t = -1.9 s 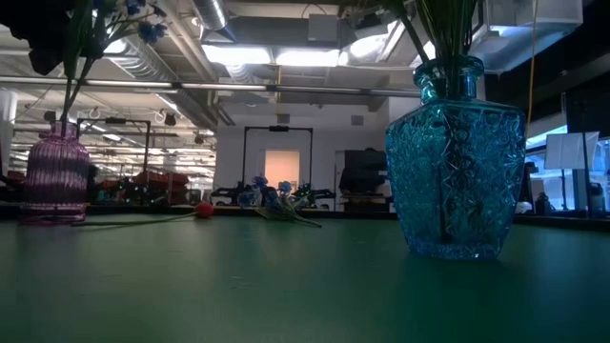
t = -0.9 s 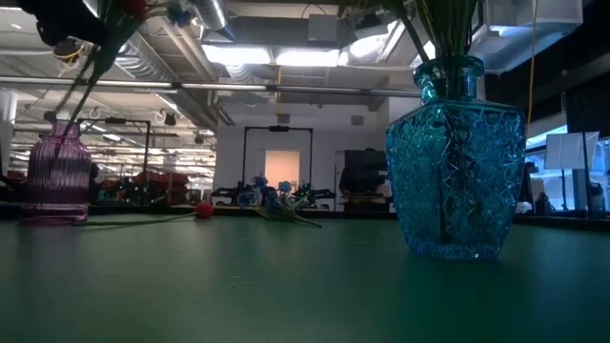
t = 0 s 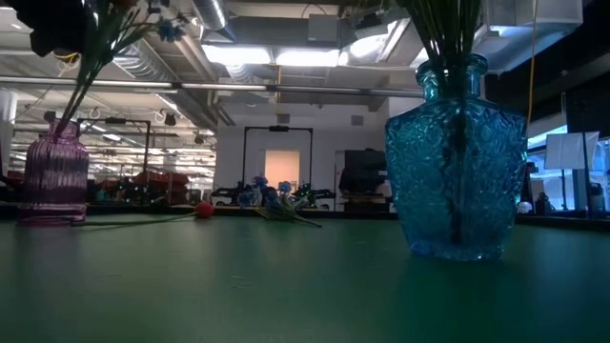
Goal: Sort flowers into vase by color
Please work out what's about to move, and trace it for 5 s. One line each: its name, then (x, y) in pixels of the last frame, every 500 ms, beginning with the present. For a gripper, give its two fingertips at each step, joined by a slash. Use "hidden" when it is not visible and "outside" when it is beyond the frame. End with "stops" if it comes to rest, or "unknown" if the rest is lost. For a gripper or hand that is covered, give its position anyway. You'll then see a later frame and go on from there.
pink ribbed glass vase: (55, 176) (48, 175) (41, 174) stops
red flower with long stem: (164, 217) (164, 217) (164, 217) (164, 217) (164, 217) (164, 217) (164, 217) (164, 217) (164, 217) (169, 217) (186, 180)
leafy bunch of flowers: (103, 48) (97, 52) (91, 56) (88, 57) stops
robot's left gripper: (111, 61)/(111, 60) (106, 78)/(106, 76) (57, 88)/(48, 76) (53, 37)/(46, 19) (126, 11)/outside (147, 58)/(158, 54) (177, 123)/(189, 124) (177, 166)/(194, 169) (177, 200)/(195, 205) (185, 216)/(203, 221) (200, 218)/(201, 218)

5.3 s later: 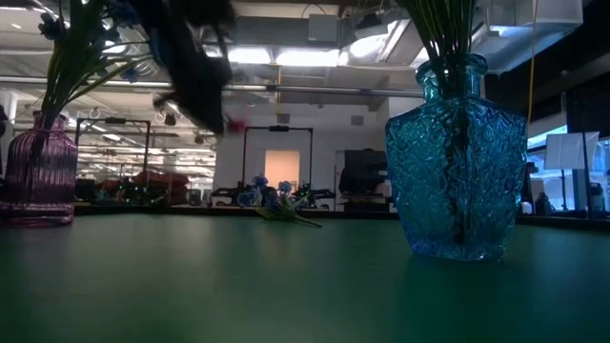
pink ribbed glass vase: (40, 173) (40, 173) (38, 173) (34, 173) (28, 173) (16, 173) stops
leafy bunch of flowers: (84, 59) (83, 59) (79, 58) (73, 57) (64, 55) (46, 53) stops
robot's left gripper: (221, 139)/(221, 139) outside outside outside outside outside outside outside outside (20, 21)/outside outside

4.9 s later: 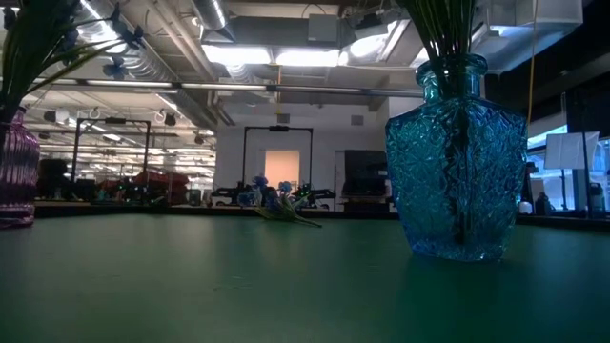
blue flower sprig: (276, 203) (276, 203) (276, 203) (276, 203) (276, 203) (276, 203) (276, 203) (275, 203) (272, 202) (255, 162) hidden
robot's right gripper: outside outside outside outside outside (278, 46)/(296, 59) (262, 145)/(284, 150) (274, 197)/(296, 197) (281, 218)/(294, 218) (265, 141)/(266, 141) outside

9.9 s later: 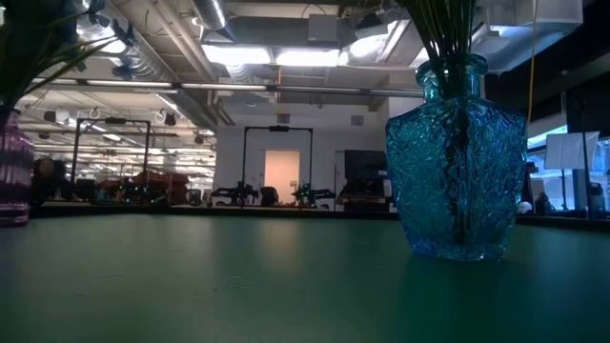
pink ribbed glass vase: (14, 172) (26, 174) (33, 175) (41, 175) (40, 175) (39, 175) (42, 175) (55, 175) (69, 175) (85, 175) (92, 175)
red flower with long stem: hidden hidden hidden (99, 46) (99, 46) (99, 47) (102, 47) (115, 48) (129, 50) (139, 49) (146, 48)
blue flower sprig: hidden hidden hidden hidden hidden hidden hidden hidden (455, 57) (455, 63) (455, 70)
leafy bunch of flowers: (42, 50) (62, 57) (69, 62) (76, 67) (74, 66) (72, 66) (75, 65) (89, 62) (102, 59) (120, 56) (126, 55)
robot's left gripper: outside (52, 13)/(49, 12) (86, 31)/(85, 31) (97, 30)/(96, 30) (112, 20)/(112, 19) (96, 13)/(94, 12) (87, 24)/(86, 24) (107, 35)/(107, 35) (118, 55)/(118, 54) (123, 72)/(123, 72) (120, 79)/(112, 71)

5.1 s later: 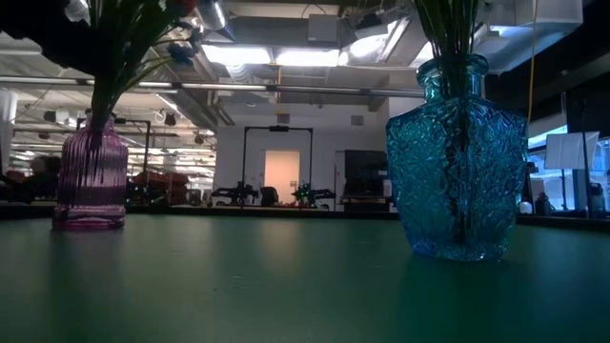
robot's left gripper: (113, 79)/(102, 69) (61, 45)/(45, 26) (84, 11)/outside (90, 11)/outside outside outside (130, 27)/(130, 27) (123, 25)/(123, 24) outside outside (62, 19)/(62, 19)
robot's right gripper: outside outside outside outside outside/(389, 11) outside/(446, 27) (460, 24)/(451, 49) (437, 76)/(436, 94) (429, 91)/(431, 107) stops

